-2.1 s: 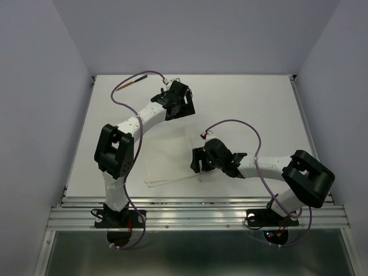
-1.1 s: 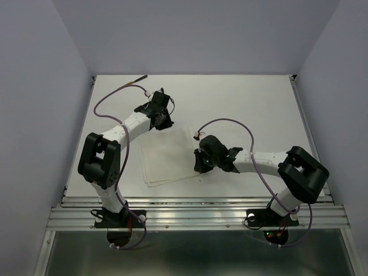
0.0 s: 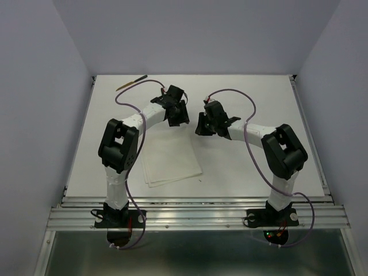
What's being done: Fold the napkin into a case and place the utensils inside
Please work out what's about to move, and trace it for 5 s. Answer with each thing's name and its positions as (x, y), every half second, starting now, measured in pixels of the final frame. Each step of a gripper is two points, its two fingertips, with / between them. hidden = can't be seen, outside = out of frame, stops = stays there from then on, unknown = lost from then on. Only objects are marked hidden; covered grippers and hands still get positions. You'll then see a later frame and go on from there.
robot's left gripper: (180, 125)/(188, 122) (185, 129)/(188, 128) (188, 129)/(188, 129) (189, 129)/(189, 129) (187, 130)/(194, 128) (178, 121)/(186, 119) (154, 138)/(161, 134) (150, 136)/(155, 134) (152, 138)/(156, 136) (142, 136)/(147, 133) (142, 141)/(146, 139)
robot's right gripper: (195, 132)/(198, 132) (189, 133)/(192, 133) (190, 133)/(190, 133) (190, 133)/(190, 133) (195, 127)/(199, 127) (194, 132)/(194, 132) (192, 136)/(192, 136) (192, 136)/(192, 136) (198, 161)/(198, 161) (200, 165)/(200, 165) (204, 170)/(204, 170)

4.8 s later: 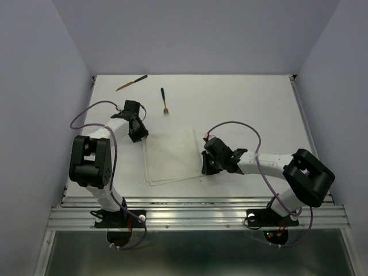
robot's left gripper: (141, 139)/(146, 137) (141, 141)/(146, 138) (142, 140)/(145, 138) (143, 142)/(146, 140) (144, 151)/(147, 149) (139, 144)/(145, 140) (121, 141)/(127, 136) (116, 142)/(122, 137) (113, 142)/(119, 137) (110, 144)/(115, 139) (110, 144)/(115, 138)
robot's right gripper: (202, 172)/(202, 172) (204, 159)/(204, 159) (195, 129)/(195, 129) (193, 132)/(193, 132) (195, 134)/(195, 134) (207, 158)/(207, 158) (186, 149)/(192, 147) (157, 172)/(168, 163) (145, 164)/(157, 154) (143, 150)/(155, 141) (142, 150)/(154, 142)

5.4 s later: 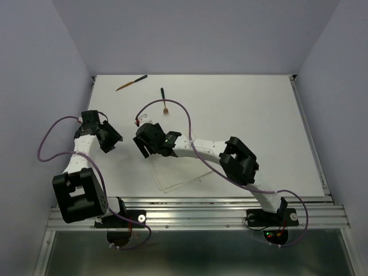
white cloth napkin: (178, 159) (178, 159) (180, 159) (182, 158) (186, 156) (188, 154) stops
robot's left gripper: (115, 146)/(122, 140) (133, 149)/(141, 143) (146, 150)/(152, 145) (154, 146)/(159, 142) (142, 140)/(150, 134) (130, 139)/(138, 133) (130, 143)/(138, 137) (142, 146)/(154, 136) (147, 149)/(157, 139) (153, 154)/(160, 144) (159, 148)/(159, 148)
robot's right gripper: (146, 149)/(158, 141) (155, 143)/(169, 136) (184, 147)/(191, 145) (198, 143)/(204, 142) (181, 141)/(195, 138) (151, 147)/(165, 140) (160, 144)/(161, 143) (158, 150)/(158, 150) (158, 152)/(158, 152) stops

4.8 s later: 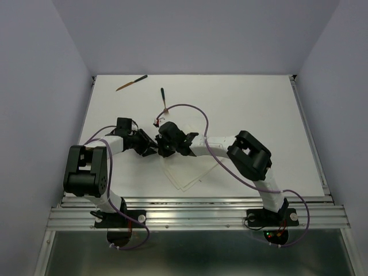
robot's left gripper: (157, 150)/(159, 147) (158, 148)/(158, 148) (158, 149)/(158, 149) (158, 149)/(158, 149) (157, 148)/(157, 148) (157, 148)/(157, 148) (152, 148)/(159, 140) (149, 151)/(159, 140) (155, 154)/(166, 143) (164, 149)/(165, 149) (159, 148)/(168, 141)
robot's right gripper: (159, 153)/(159, 153) (158, 152)/(167, 147) (166, 162)/(177, 153) (167, 176)/(177, 165) (167, 174)/(173, 168) (171, 169)/(171, 169) (175, 163)/(175, 163) (175, 162)/(175, 162) (175, 162)/(175, 162) (179, 158)/(179, 158) (183, 160)/(183, 160)

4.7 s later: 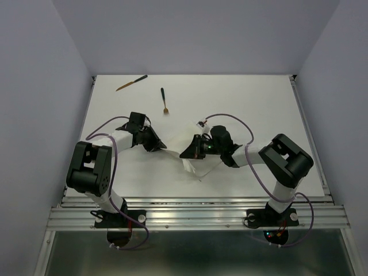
robot's left gripper: (165, 147)/(165, 147) (158, 147)/(167, 140) (160, 146)/(162, 145) (166, 143)/(166, 143) (169, 139)/(169, 139) (169, 140)/(169, 140) (169, 140)/(169, 140) (169, 140)/(169, 140) (168, 140)/(168, 139) (157, 142)/(169, 134) (150, 142)/(162, 134)
robot's right gripper: (180, 156)/(180, 156) (184, 161)/(184, 161) (187, 160)/(187, 160) (187, 160)/(187, 160) (187, 160)/(187, 160) (180, 150)/(187, 150) (165, 163)/(177, 155) (171, 162)/(179, 157) (176, 158)/(176, 158) (172, 155)/(172, 155) (171, 158)/(171, 158)

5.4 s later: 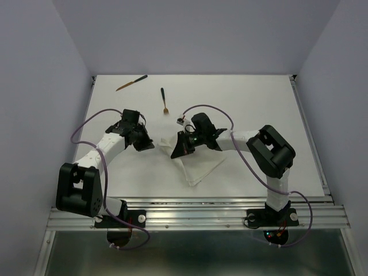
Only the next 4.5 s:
robot's left gripper: (153, 146)/(153, 146) (156, 152)/(156, 152) (163, 143)/(163, 143) (168, 141)/(168, 141) (170, 140)/(170, 140) stops
robot's right gripper: (171, 157)/(171, 157) (173, 154)/(173, 154) (173, 156)/(173, 156) (174, 156)/(174, 156) (174, 155)/(174, 155) (176, 153)/(176, 153) (183, 153)/(185, 153) (182, 160)/(191, 160) (179, 172)/(187, 169) (182, 171)/(183, 171)

